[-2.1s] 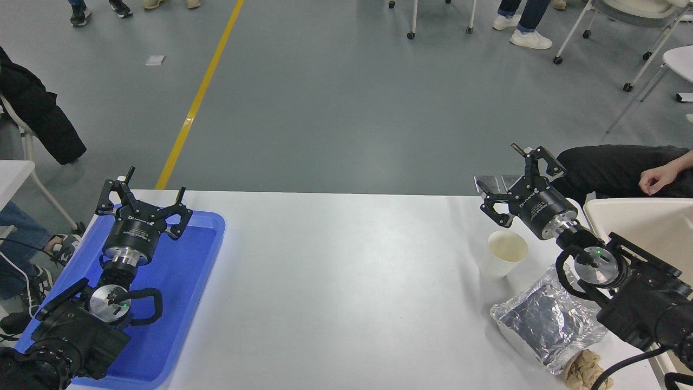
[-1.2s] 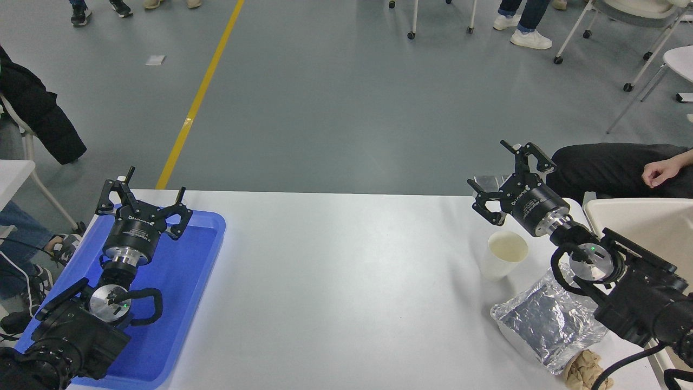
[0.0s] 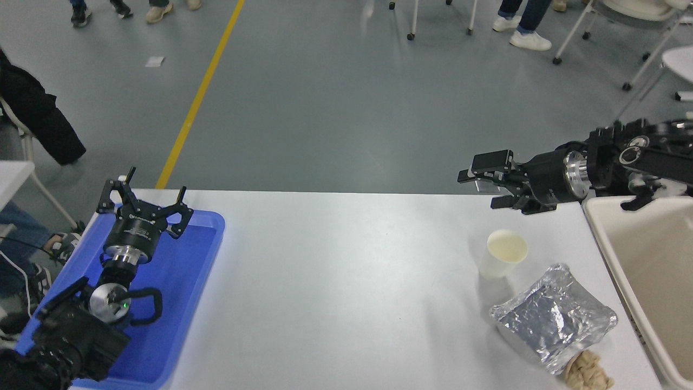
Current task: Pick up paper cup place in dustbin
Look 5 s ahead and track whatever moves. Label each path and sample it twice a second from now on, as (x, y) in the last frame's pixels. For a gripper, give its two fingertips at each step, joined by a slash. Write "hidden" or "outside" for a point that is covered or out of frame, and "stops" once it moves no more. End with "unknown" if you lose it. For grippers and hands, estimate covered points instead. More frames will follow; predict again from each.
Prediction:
white paper cup: (504, 255) (504, 255) (504, 255) (504, 255) (504, 255) (504, 255) (504, 255) (504, 255) (505, 253) (516, 233) (545, 185)
robot's right gripper: (463, 184)/(495, 205) (501, 203)/(547, 199) (493, 215)/(546, 210) (487, 216)/(541, 214) (496, 194)/(542, 189) (504, 220)/(547, 213) (508, 240)/(549, 232) (516, 250)/(535, 246) (522, 248)/(522, 248) (525, 228)/(525, 228) (571, 165)/(571, 165)

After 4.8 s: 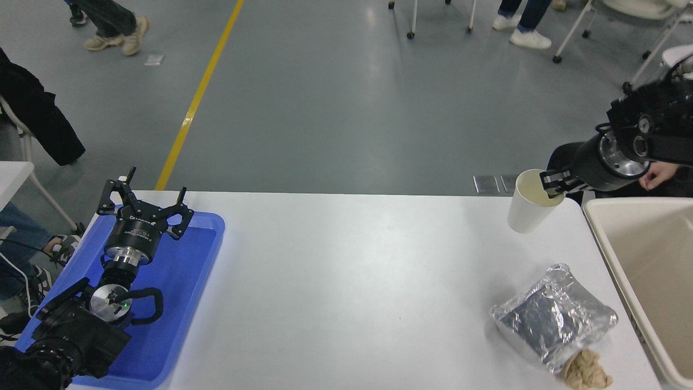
white paper cup: (534, 200) (564, 159) (641, 152) hidden hidden (691, 271) (688, 272) hidden hidden hidden hidden
robot's right gripper: (555, 191)/(555, 191) (590, 145)/(590, 145) (673, 141)/(673, 141) outside outside outside outside (692, 264)/outside (640, 221)/(690, 239) (544, 212)/(588, 213) (488, 207)/(534, 204)

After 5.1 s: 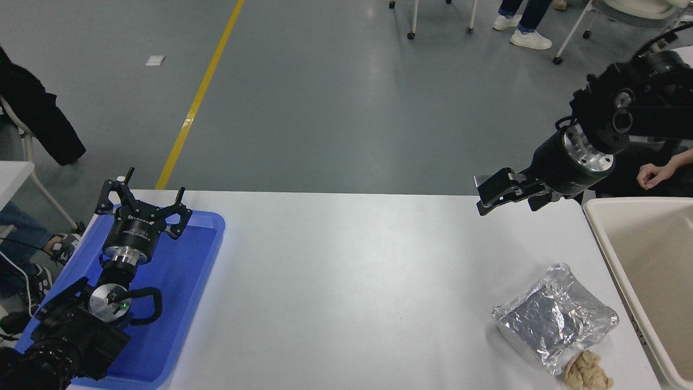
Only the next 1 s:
robot's right gripper: (484, 210)/(531, 206) (462, 211)/(517, 203) (494, 219)/(554, 216)

